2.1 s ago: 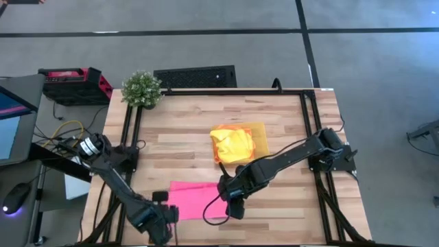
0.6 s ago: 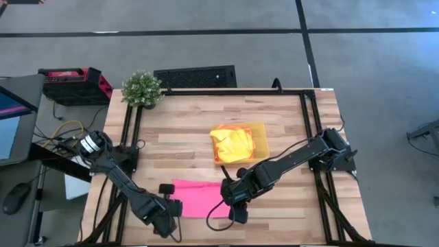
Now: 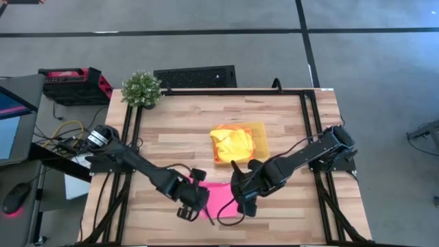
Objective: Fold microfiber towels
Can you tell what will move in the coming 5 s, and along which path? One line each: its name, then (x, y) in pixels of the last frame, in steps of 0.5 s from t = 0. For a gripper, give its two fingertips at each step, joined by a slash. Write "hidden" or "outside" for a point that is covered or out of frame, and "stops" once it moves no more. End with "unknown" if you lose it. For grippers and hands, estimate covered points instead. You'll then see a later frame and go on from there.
pink microfiber towel: (217, 200) (226, 199) (229, 199) (229, 200) (228, 201) (227, 201) stops
robot's left gripper: (200, 198)/(200, 198) (220, 194)/(220, 195) (226, 197)/(226, 197) (228, 197)/(227, 199) (229, 196)/(227, 204) (223, 200)/(221, 208) (197, 190)/(196, 198) (181, 191)/(182, 199) (179, 190)/(180, 198) stops
robot's right gripper: (242, 196)/(245, 187) (249, 195)/(252, 186) (250, 195)/(252, 186) (250, 195)/(252, 187) (250, 195)/(252, 187) (250, 195)/(253, 187) (234, 195)/(235, 187) (220, 182)/(222, 175) (224, 182)/(226, 176) (227, 190)/(229, 184) (228, 186)/(230, 180)

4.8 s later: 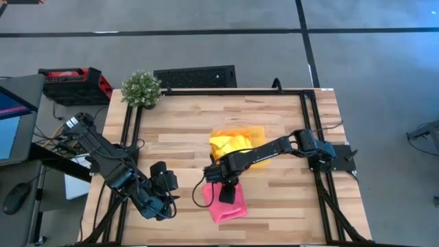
pink microfiber towel: (224, 202) (224, 202) (224, 202) (224, 202) (224, 202) (224, 201) (227, 195) (234, 175) (234, 175) (237, 180) (240, 188)
robot's right gripper: (228, 192)/(229, 185) (231, 190)/(233, 184) (228, 193)/(231, 186) (231, 193)/(234, 188) (231, 194)/(235, 188) (232, 191)/(232, 190) (232, 183)/(232, 183) (234, 165)/(234, 165) (235, 158)/(235, 158) (234, 177)/(234, 177) (236, 187)/(236, 187)

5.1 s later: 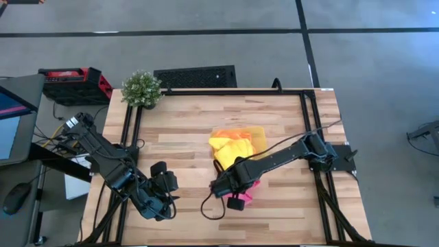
pink microfiber towel: (240, 189) (233, 161) (232, 158) (231, 155) (230, 152) stops
robot's left gripper: (178, 189)/(179, 197) (178, 189)/(179, 197) (179, 188)/(180, 196) (179, 188)/(180, 197) (178, 187)/(179, 192) (177, 167)/(177, 167) (170, 155)/(170, 155) (159, 143)/(159, 143) (155, 141)/(155, 141) (158, 138)/(158, 138) (168, 144)/(168, 144)
robot's right gripper: (237, 186)/(237, 186) (234, 158)/(234, 158) (233, 134)/(233, 134) (233, 138)/(234, 134) (233, 144)/(234, 138) (241, 144)/(241, 144) (250, 158)/(250, 158) (271, 157)/(271, 157) (279, 154)/(279, 153) (281, 149)/(281, 149) (276, 151)/(276, 151)

